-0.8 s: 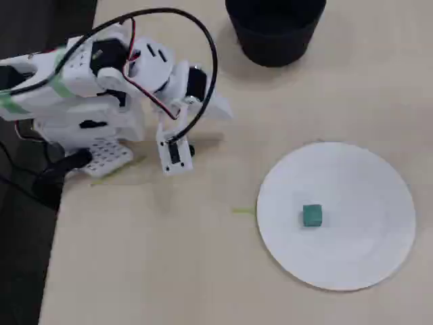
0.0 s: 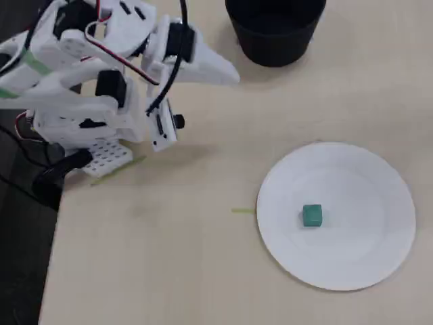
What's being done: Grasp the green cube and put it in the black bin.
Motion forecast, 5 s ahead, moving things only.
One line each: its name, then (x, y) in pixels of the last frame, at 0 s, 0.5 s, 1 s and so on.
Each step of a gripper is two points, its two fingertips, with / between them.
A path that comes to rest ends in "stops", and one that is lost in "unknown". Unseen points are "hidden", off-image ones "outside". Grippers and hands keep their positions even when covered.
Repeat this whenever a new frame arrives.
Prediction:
green cube: (312, 215) (312, 215) (312, 215) (312, 215) (312, 215) (312, 215) (312, 215) (315, 215) (316, 209) (304, 137) hidden
white robot gripper: (237, 83)/(239, 79) (253, 125)/(260, 121) (270, 168)/(281, 164) (285, 203)/(306, 196) (293, 210)/(330, 201) (294, 218)/(334, 214) (299, 222)/(339, 221) (304, 220)/(331, 220) (306, 213)/(328, 212) (295, 143)/(316, 139) outside

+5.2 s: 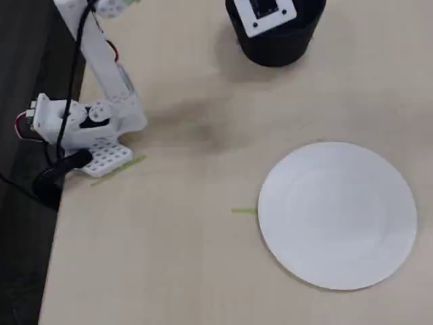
white robot gripper: outside outside outside outside outside (230, 85)/(233, 81) (221, 112)/(225, 108) (219, 118)/(222, 115) stops

